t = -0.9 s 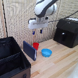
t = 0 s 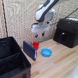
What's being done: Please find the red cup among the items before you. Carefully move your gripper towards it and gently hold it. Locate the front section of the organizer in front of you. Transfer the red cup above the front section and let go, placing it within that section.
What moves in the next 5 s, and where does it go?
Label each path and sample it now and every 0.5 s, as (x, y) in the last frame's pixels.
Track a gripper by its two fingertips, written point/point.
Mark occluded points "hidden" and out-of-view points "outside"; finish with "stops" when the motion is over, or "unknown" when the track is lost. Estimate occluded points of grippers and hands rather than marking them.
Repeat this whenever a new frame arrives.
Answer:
red plastic cup: (36, 46) (36, 46) (36, 46) (36, 46) (36, 46) (37, 44) (38, 38) (38, 30) (37, 25) (33, 21) (26, 29)
gripper: (43, 36)/(37, 37) (43, 38)/(37, 40) (43, 42)/(38, 43) (42, 45)/(37, 47) (41, 47)/(38, 48) (40, 45)/(39, 45) (41, 38)/(41, 38) (42, 31)/(41, 31) (41, 25)/(41, 25) (37, 23)/(37, 23) (31, 28)/(31, 28)

